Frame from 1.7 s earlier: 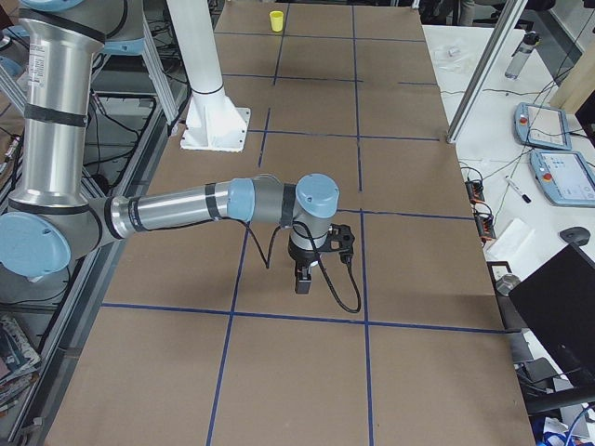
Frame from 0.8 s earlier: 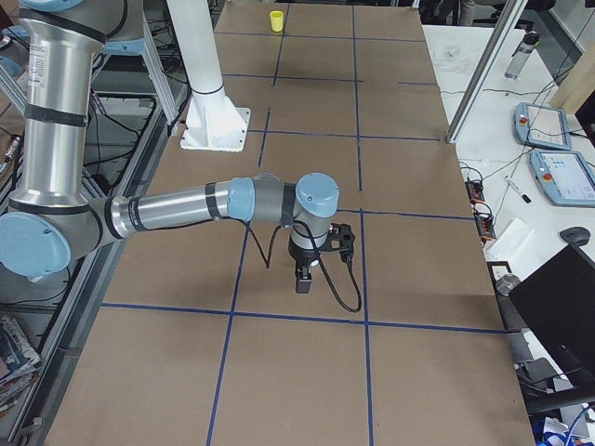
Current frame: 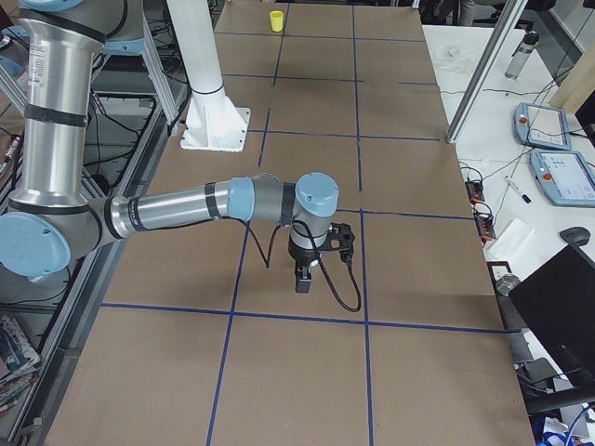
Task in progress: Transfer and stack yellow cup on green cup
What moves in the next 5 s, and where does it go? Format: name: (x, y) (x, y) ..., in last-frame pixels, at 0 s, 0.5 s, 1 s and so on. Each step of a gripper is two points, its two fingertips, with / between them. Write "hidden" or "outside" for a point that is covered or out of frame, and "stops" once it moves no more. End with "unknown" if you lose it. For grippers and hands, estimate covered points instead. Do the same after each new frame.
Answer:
robot's left gripper: outside outside/(338, 5) (328, 6)/(332, 18) (314, 8)/(322, 20) (303, 6)/(314, 17) (288, 9)/(302, 16) (275, 18)/(290, 21) (271, 21)/(287, 22) (271, 25)/(286, 25) stops

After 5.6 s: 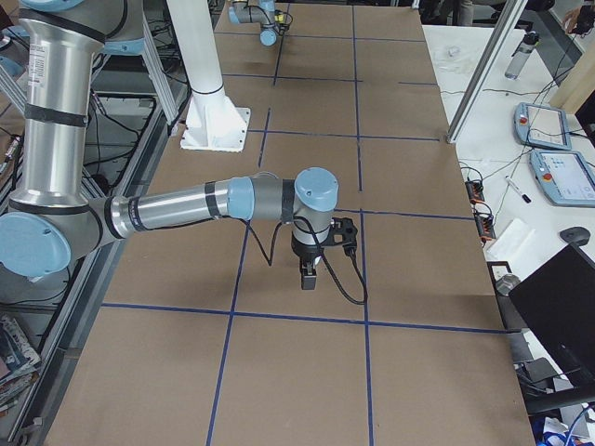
robot's left gripper: (267, 23)/(282, 24) (267, 21)/(282, 22) (267, 20)/(281, 22) (268, 20)/(280, 21) (269, 13)/(280, 14) (272, 4)/(283, 6) outside/(299, 0) outside outside outside outside

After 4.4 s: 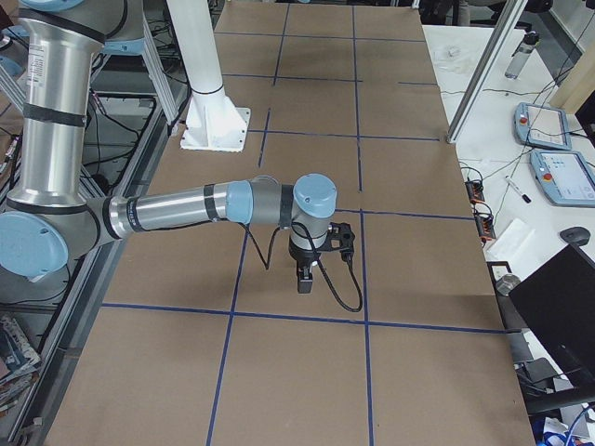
yellow cup: hidden hidden hidden hidden hidden (383, 62) hidden hidden (359, 94) stops
robot's left gripper: outside outside outside (407, 1)/(405, 7) (398, 41)/(397, 49) (386, 62)/(386, 71) (378, 74)/(379, 84) (366, 89)/(367, 99) (362, 93)/(362, 103) stops
robot's right gripper: (300, 258)/(302, 288) (300, 256)/(302, 287) (300, 255)/(302, 286) (305, 247)/(309, 278) (318, 232)/(322, 262) (343, 192)/(346, 218) (358, 143)/(361, 166) (377, 113)/(379, 134) (384, 86)/(384, 105) (379, 76)/(379, 92) (372, 83)/(372, 98)

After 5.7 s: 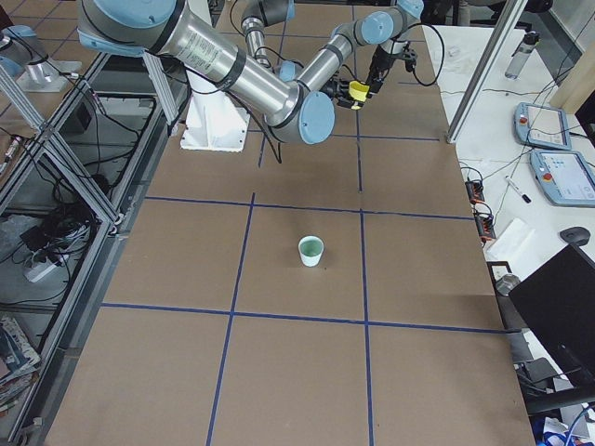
yellow cup: (358, 94) (358, 94) (358, 94) (358, 94) (358, 94) (358, 94) (358, 94) (372, 78) (387, 62) (398, 58) (392, 94)
robot's left gripper: (361, 94)/(362, 104) (361, 94)/(362, 104) (361, 94)/(362, 104) (361, 93)/(361, 103) (361, 93)/(361, 103) (361, 93)/(361, 103) (360, 90)/(360, 105) (359, 90)/(359, 105) (358, 91)/(358, 106) (359, 86)/(358, 102) (374, 74)/(372, 90)
robot's right gripper: (367, 86)/(367, 98) (361, 88)/(362, 99) (356, 91)/(358, 99) (356, 93)/(358, 100) (357, 94)/(359, 100) (357, 96)/(358, 97) (358, 95)/(358, 96) (360, 88)/(360, 89) (379, 58)/(379, 59) (403, 56)/(403, 56) (396, 96)/(396, 96)

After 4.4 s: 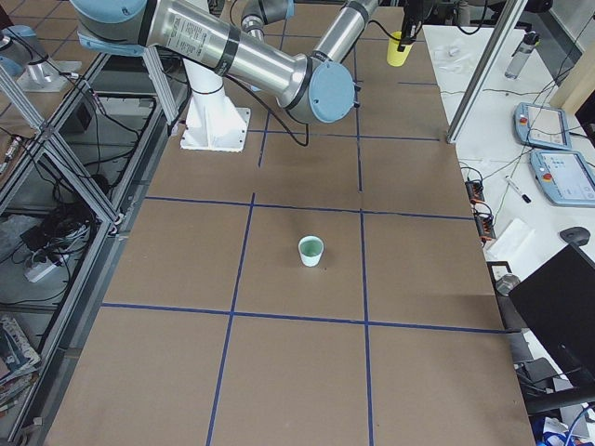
yellow cup: (399, 49) (393, 86) (377, 119) (356, 151) (340, 182) (324, 214) (316, 230) (313, 235) (312, 240) (311, 246) hidden
robot's left gripper: (359, 89)/(358, 104) (370, 76)/(368, 92) (380, 67)/(377, 81) (374, 52)/(372, 65) (364, 40)/(362, 50) (362, 37)/(359, 47) (362, 36)/(359, 46) (361, 36)/(358, 46) (361, 36)/(358, 47) (361, 36)/(356, 46) (363, 19)/(356, 29)
robot's right gripper: (399, 51)/(399, 52) (400, 85)/(400, 86) (383, 122)/(383, 123) (354, 156)/(355, 157) (328, 197)/(328, 198) (323, 226)/(323, 227) (320, 237)/(320, 238) (317, 240)/(317, 241) (315, 239)/(317, 247) (318, 232)/(324, 257) (309, 254)/(311, 284)

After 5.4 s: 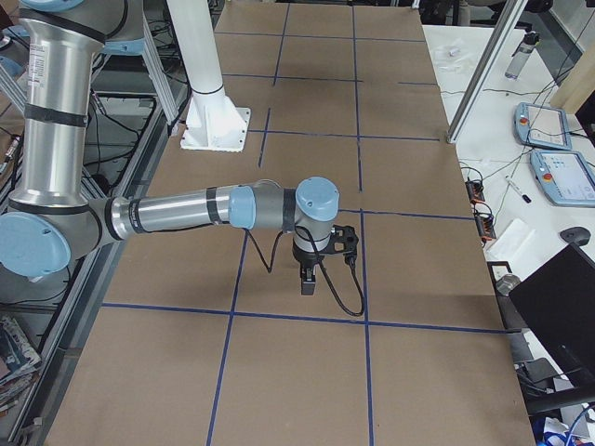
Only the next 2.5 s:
robot's left gripper: outside/(347, 7) outside/(329, 0) outside/(324, 1) stops

